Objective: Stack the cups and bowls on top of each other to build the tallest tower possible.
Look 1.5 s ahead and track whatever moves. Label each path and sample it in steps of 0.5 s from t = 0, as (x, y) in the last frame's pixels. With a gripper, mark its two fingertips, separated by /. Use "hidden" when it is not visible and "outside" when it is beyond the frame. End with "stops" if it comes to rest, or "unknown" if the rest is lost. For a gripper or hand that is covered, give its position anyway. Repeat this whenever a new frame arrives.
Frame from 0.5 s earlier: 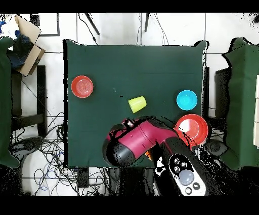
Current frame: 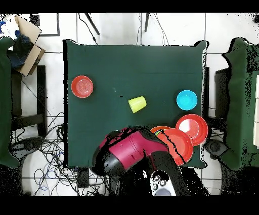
gripper: (121, 130)/(129, 127) (125, 127)/(134, 127) (125, 126)/(132, 126) (130, 123)/(130, 123)

